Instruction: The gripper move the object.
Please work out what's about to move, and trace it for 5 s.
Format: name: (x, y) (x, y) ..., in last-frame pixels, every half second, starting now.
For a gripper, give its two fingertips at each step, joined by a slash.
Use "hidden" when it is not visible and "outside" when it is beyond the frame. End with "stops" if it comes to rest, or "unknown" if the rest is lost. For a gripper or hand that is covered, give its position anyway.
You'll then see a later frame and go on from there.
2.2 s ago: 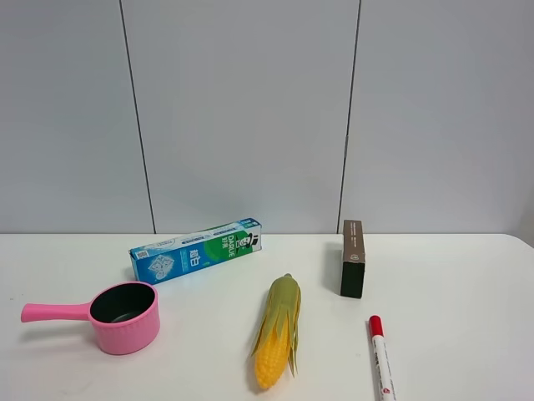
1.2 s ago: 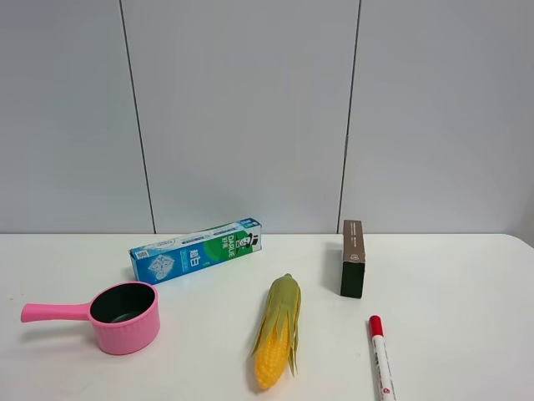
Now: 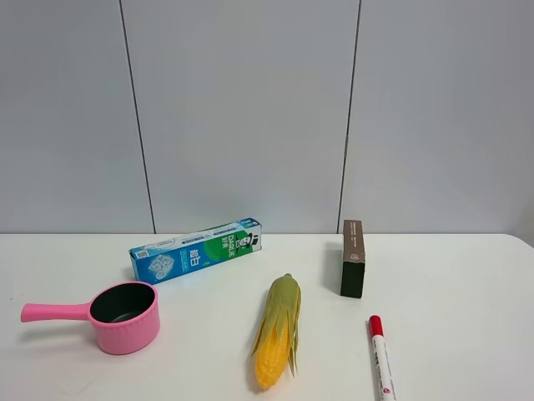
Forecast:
blue and green toothpaste box: (196, 251) (196, 251) (196, 251) (196, 251) (196, 251) (196, 251) (196, 251) (197, 252) (203, 236) (217, 196) (270, 141)
black robot gripper: outside outside (160, 53)/(153, 46) (204, 86)/(196, 79) (234, 160)/(225, 149) (204, 208)/(196, 194) (202, 246)/(191, 229) (202, 258)/(191, 243) (206, 247)/(196, 234) (219, 208)/(208, 196) (277, 152)/(257, 143)

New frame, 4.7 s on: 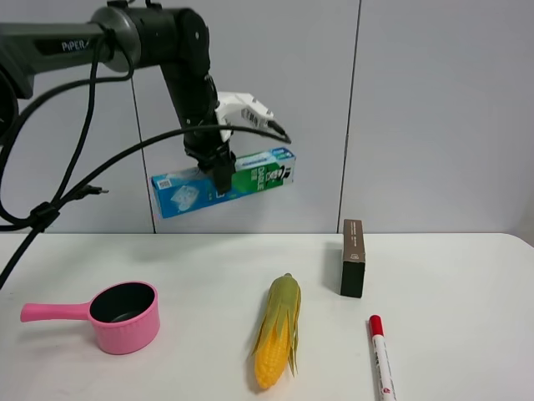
blue and green toothpaste box: (223, 182) (296, 118) (402, 140) (455, 208) (467, 282) (459, 307) (451, 333) (453, 327) stops
black robot gripper: (224, 194)/(213, 183) (307, 129)/(282, 120) (431, 130)/(382, 123) (478, 190)/(432, 197) (486, 260)/(444, 267) (477, 287)/(436, 293) (468, 314)/(429, 319) (484, 248)/(414, 255) (384, 126)/(314, 128) (219, 52)/(153, 48) (90, 24)/(20, 20)

